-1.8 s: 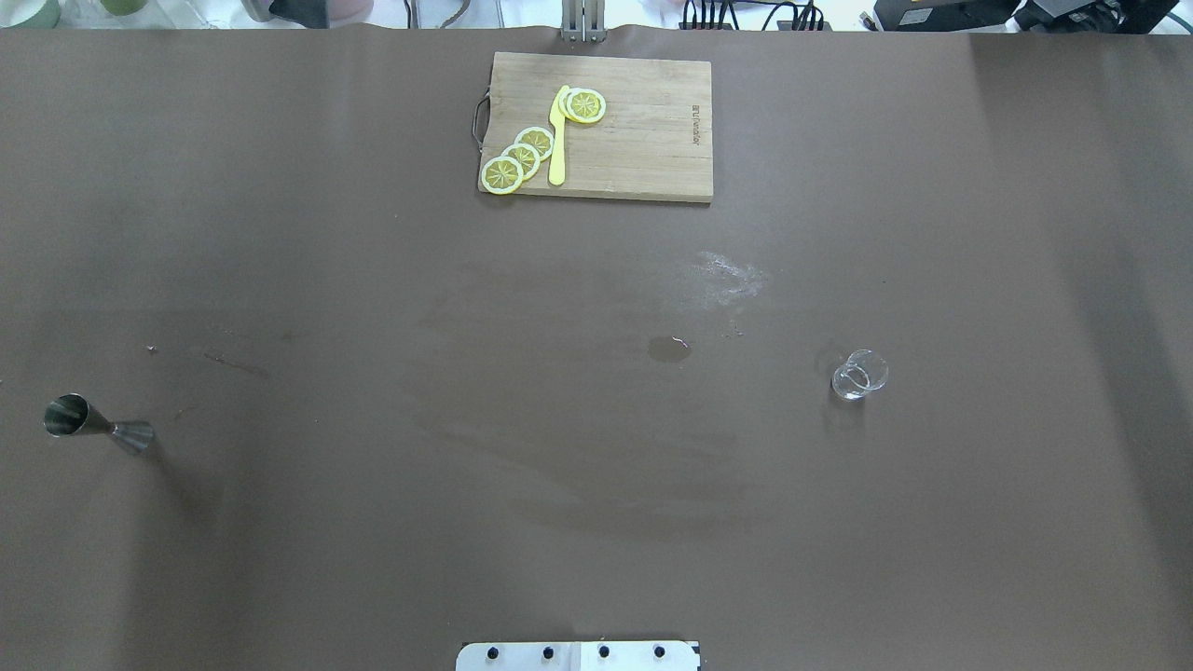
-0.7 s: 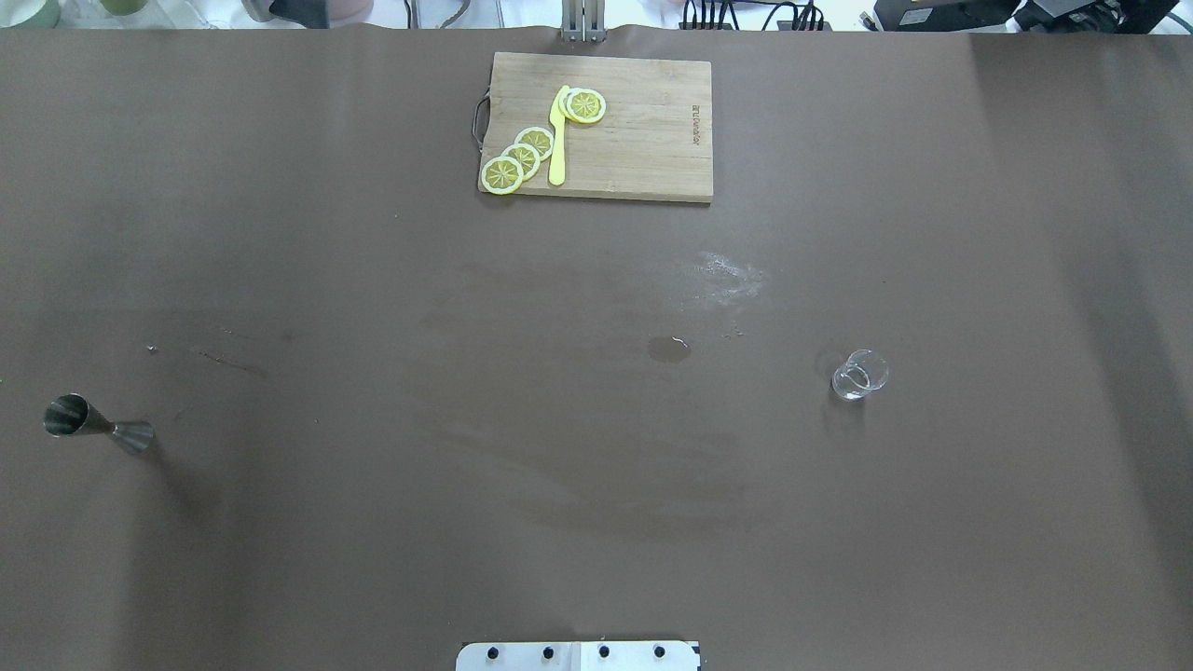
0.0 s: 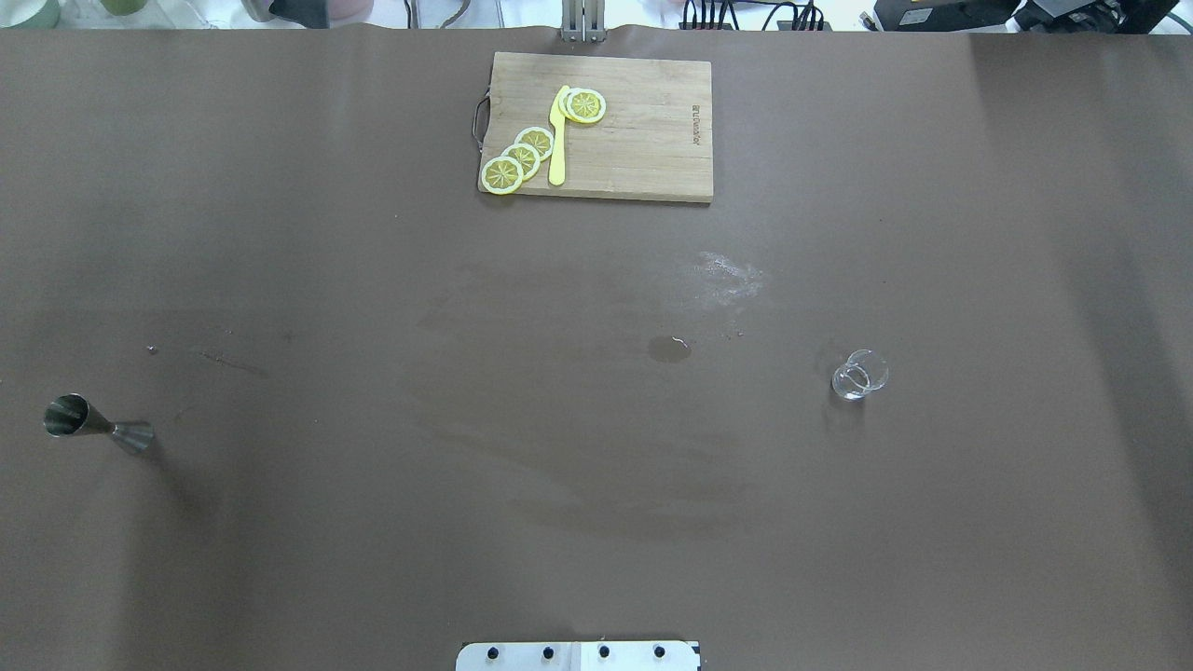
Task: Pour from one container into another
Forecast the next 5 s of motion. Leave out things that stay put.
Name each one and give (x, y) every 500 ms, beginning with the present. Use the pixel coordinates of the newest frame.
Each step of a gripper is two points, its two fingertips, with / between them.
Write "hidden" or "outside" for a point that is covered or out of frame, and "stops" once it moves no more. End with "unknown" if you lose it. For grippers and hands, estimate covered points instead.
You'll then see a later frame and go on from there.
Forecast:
robot's right gripper: outside outside outside outside outside outside (1182, 264)/outside (1129, 282)/(1146, 240) (1065, 276)/(1074, 222) (1005, 308)/(1005, 244) (980, 339)/(974, 273)

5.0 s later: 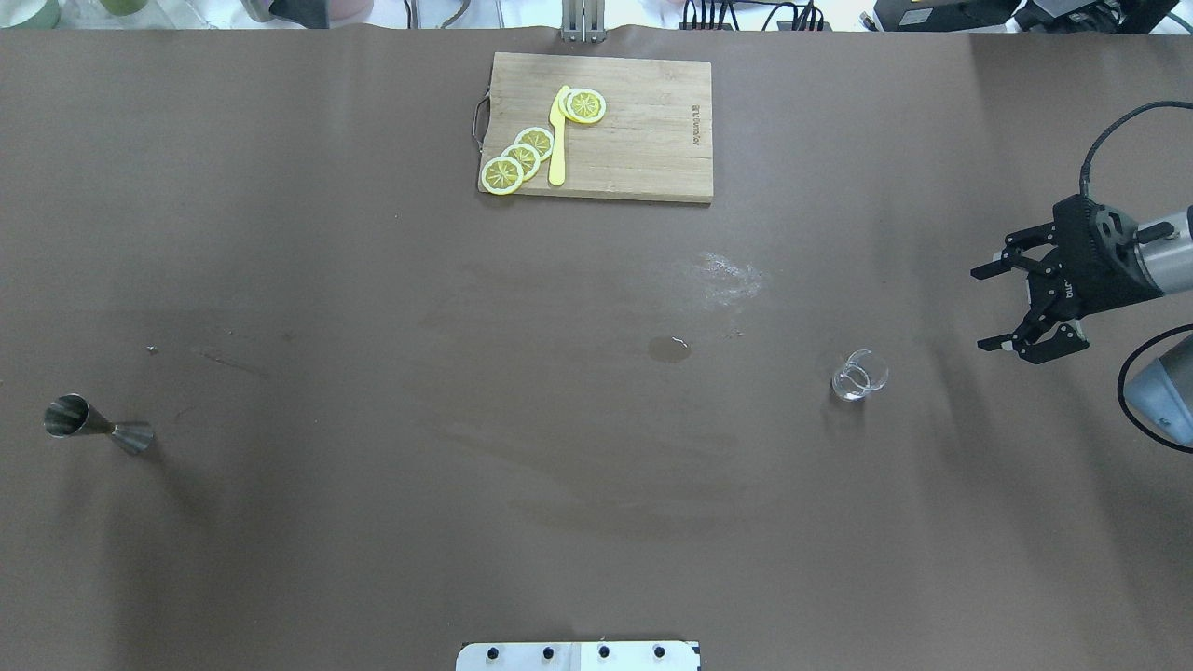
robot's left gripper: outside outside outside outside outside outside outside outside outside stops
robot's right gripper: (983, 336)/(977, 271) (966, 339)/(959, 284) (960, 348)/(950, 281) (934, 372)/(919, 304) (923, 393)/(906, 326) (899, 394)/(882, 327) (883, 391)/(866, 325) (870, 396)/(856, 329) (856, 397)/(843, 331) (852, 396)/(839, 337) (847, 390)/(837, 347)

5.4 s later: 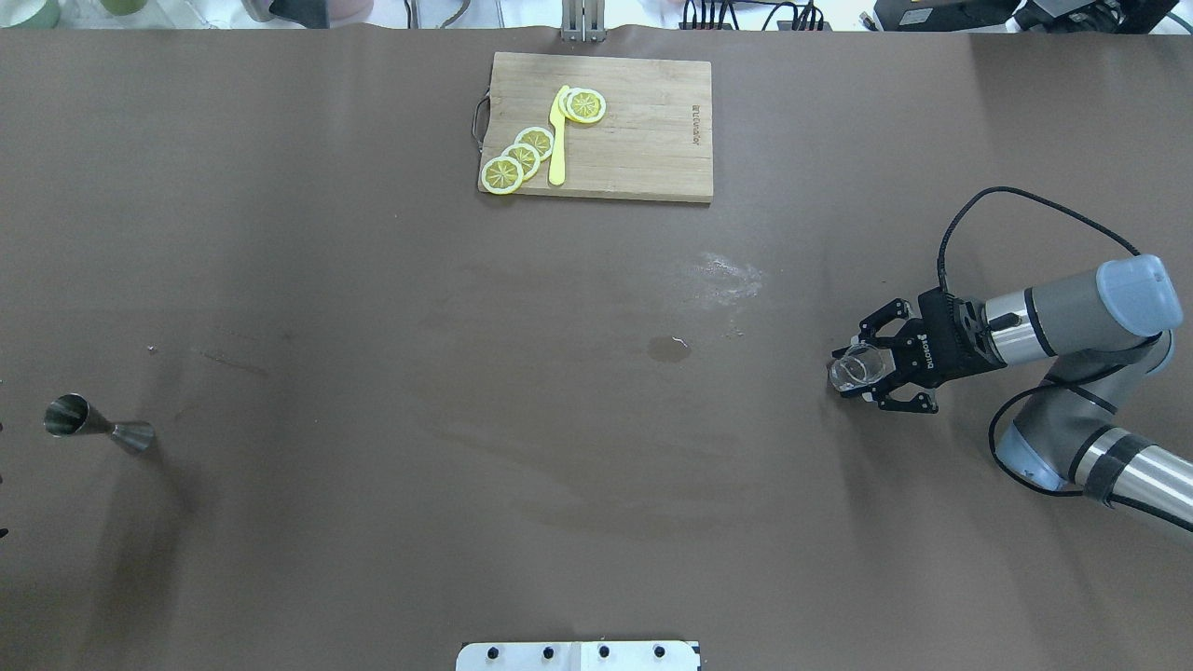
small clear glass beaker: (856, 371) (856, 368) (856, 338) (851, 300) (847, 258) (844, 213) (850, 200) (841, 204) stops
robot's left gripper: outside outside outside/(16, 434) outside/(26, 438) outside/(39, 445) outside/(56, 459) (4, 455)/(74, 472) (20, 463)/(91, 483) (32, 466)/(102, 485) (47, 466)/(117, 482) (55, 446)/(128, 456)
robot's right gripper: (844, 387)/(836, 351) (844, 383)/(837, 348) (853, 359)/(846, 324) (838, 325)/(832, 290) (830, 270)/(824, 235) (822, 234)/(818, 197) (828, 227)/(825, 186) (821, 232)/(821, 190) (832, 242)/(828, 199) (839, 245)/(832, 203) (828, 238)/(821, 197)

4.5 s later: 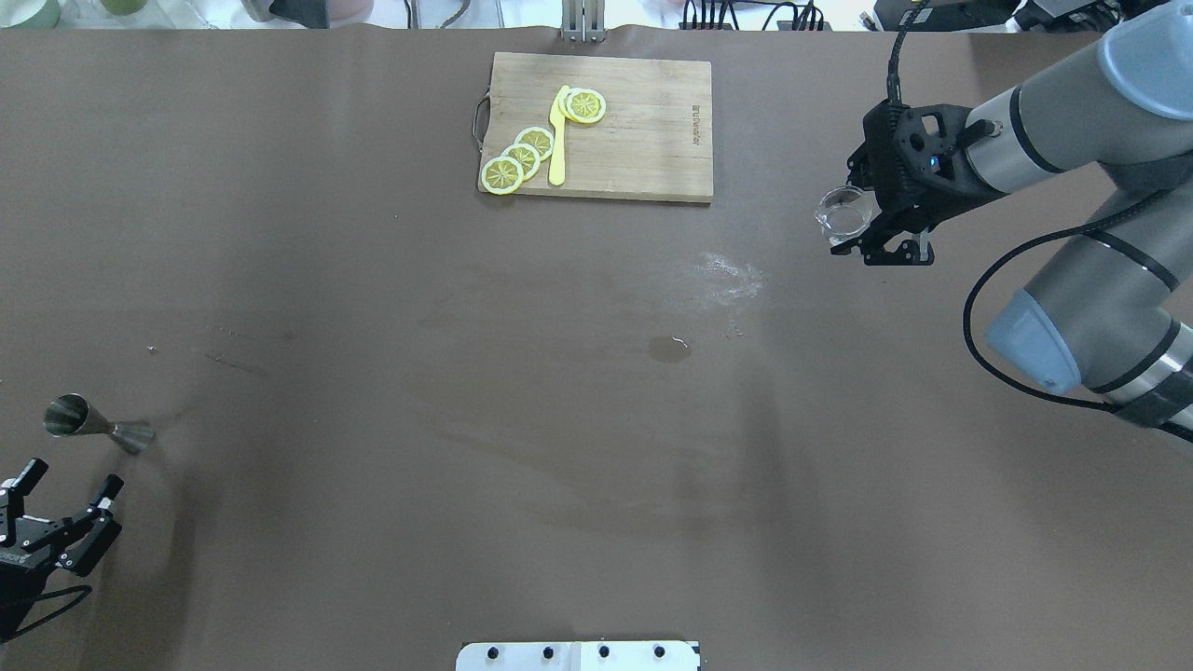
small clear glass beaker: (846, 213) (837, 212) (827, 211) (822, 213) (824, 216) (833, 216) (837, 209) (837, 208) (837, 206) stops
steel double-cone jigger: (97, 423) (97, 423) (97, 423) (94, 420) (92, 413) (112, 410) (225, 401) (240, 378) (247, 360) (258, 349) (273, 347)
robot's left gripper: (47, 464)/(118, 480) (55, 444)/(128, 454) (63, 425)/(135, 430) (77, 414)/(128, 417) (100, 407)/(118, 407) (141, 403)/(159, 404) (236, 395)/(254, 398) (248, 370)/(266, 374) (251, 350)/(269, 355) (272, 346)/(289, 351) (284, 346)/(300, 352)

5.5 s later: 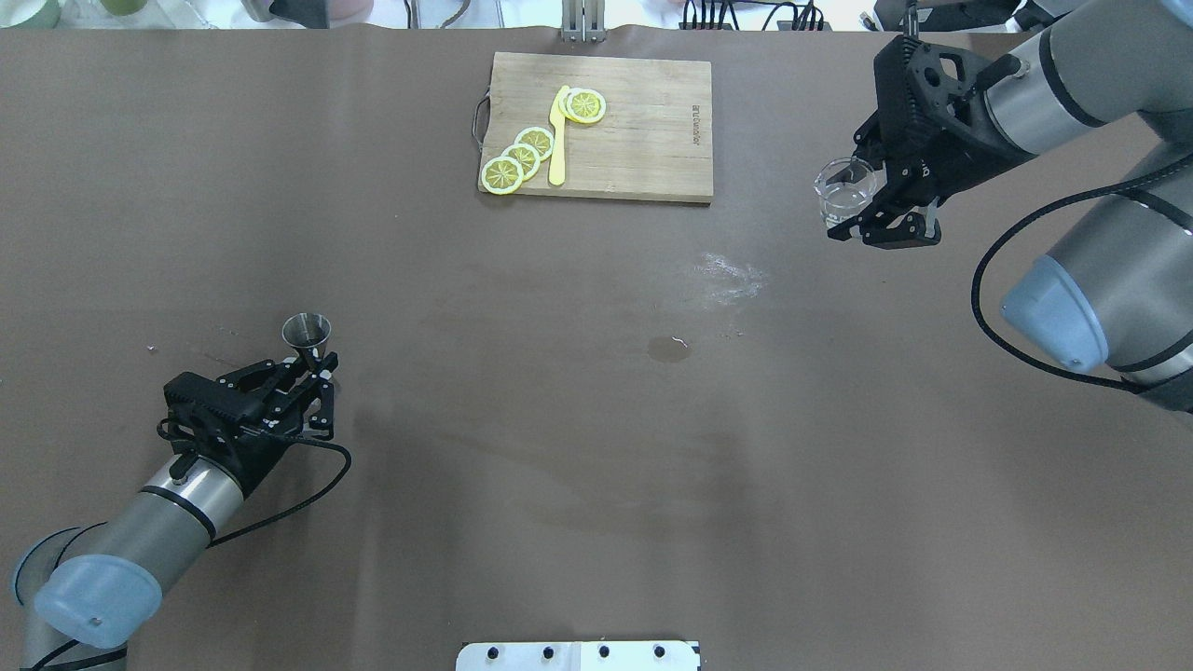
small clear glass beaker: (846, 192) (849, 190) (854, 188) (852, 188) (836, 197) (837, 197) (799, 218) (762, 215) (731, 204) (717, 198) (702, 193)
steel double-cone jigger: (309, 347) (328, 336) (391, 273) (440, 240) (544, 222) (592, 248) (616, 255) (629, 251) (635, 246) (637, 252) (642, 258)
robot's left gripper: (318, 349)/(333, 355) (342, 328)/(357, 334) (388, 276)/(403, 284) (452, 235)/(468, 244) (533, 218)/(548, 229) (577, 246)/(592, 257) (603, 253)/(617, 264) (615, 249)/(630, 260) (623, 248)/(638, 258) (620, 252)/(635, 261) (630, 260)/(646, 270)
robot's right gripper: (835, 228)/(832, 185) (840, 226)/(837, 182) (842, 226)/(838, 181) (837, 227)/(834, 182) (824, 233)/(820, 187) (829, 237)/(826, 189) (800, 259)/(795, 211) (758, 250)/(752, 205) (745, 244)/(736, 201) (738, 234)/(727, 191) (726, 230)/(713, 189)

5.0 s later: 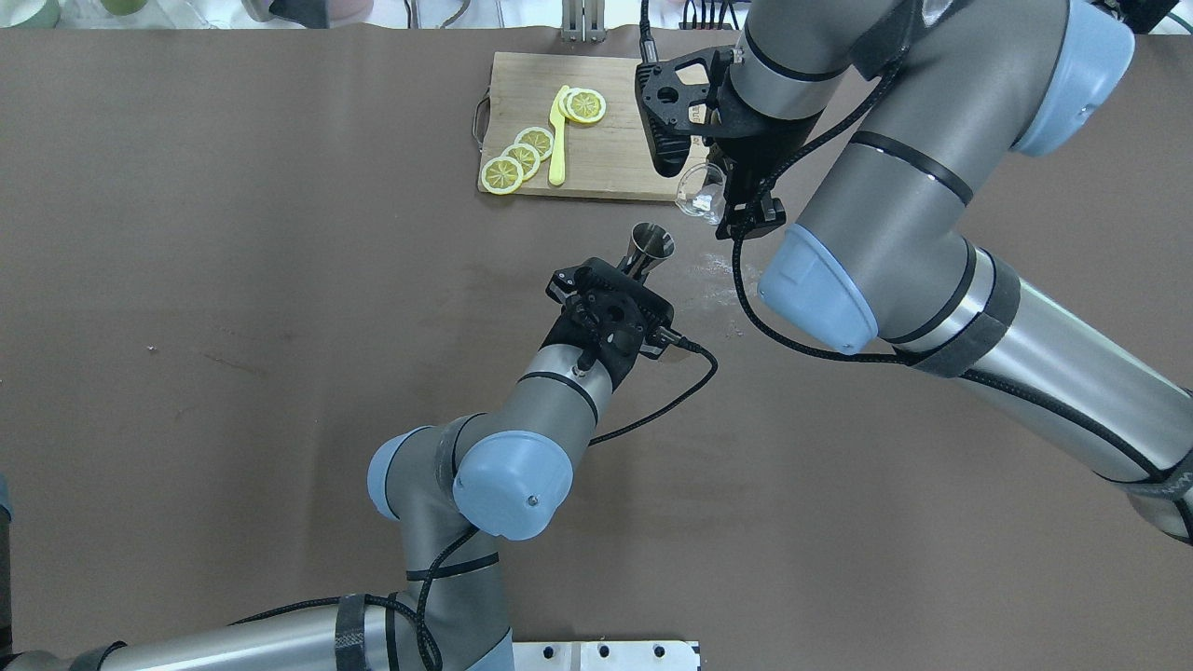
small clear glass beaker: (703, 192) (699, 200) (701, 217) (708, 223) (699, 225) (697, 227) (683, 229) hidden hidden hidden hidden
robot's right gripper: (726, 230)/(713, 189) (725, 236)/(710, 197) (730, 251)/(713, 212) (740, 257)/(722, 218) (735, 258)/(716, 221) (744, 259)/(723, 222) (740, 262)/(718, 226) (742, 259)/(719, 224) (741, 246)/(718, 213) (750, 241)/(727, 208) (738, 237)/(716, 204)

